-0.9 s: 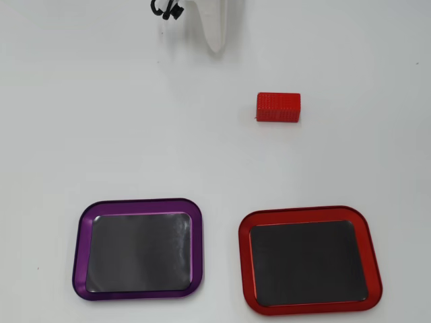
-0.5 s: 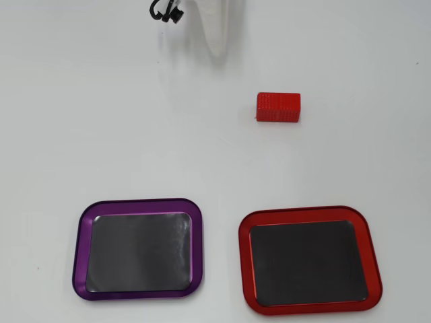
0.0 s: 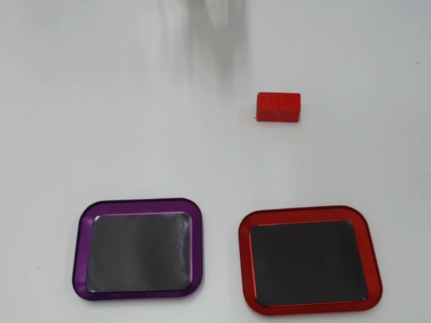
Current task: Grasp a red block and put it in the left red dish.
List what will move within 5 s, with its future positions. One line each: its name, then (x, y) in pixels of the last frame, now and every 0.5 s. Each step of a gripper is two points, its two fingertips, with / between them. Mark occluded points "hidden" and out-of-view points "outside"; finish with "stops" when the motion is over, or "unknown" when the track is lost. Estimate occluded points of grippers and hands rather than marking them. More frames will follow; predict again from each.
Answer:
red block: (278, 108) (278, 108) (278, 108) (278, 108) (278, 108) (296, 88) (315, 68) (333, 48) (356, 143) (378, 238) (378, 237)
gripper: (213, 26)/(212, 27) (254, 47)/(258, 81) (278, 62)/(288, 101) (263, 89)/(267, 127) (260, 91)/(264, 117) (261, 84)/(262, 90) (284, 22)/(287, 23) (308, 83)/(313, 80) (344, 194)/(349, 195) (346, 238)/(351, 241) (347, 238)/(352, 241)

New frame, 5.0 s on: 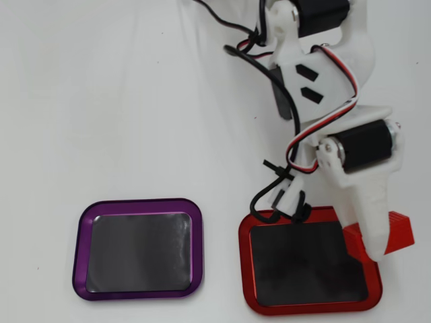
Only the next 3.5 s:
red block: (378, 237) (321, 281) (313, 277) stops
red dish: (310, 260) (319, 267) stops
gripper: (347, 238)/(352, 241) (337, 232)/(346, 239) (322, 154)/(349, 173) outside outside (203, 51)/(199, 58) (204, 41)/(203, 44) (204, 40)/(204, 40)

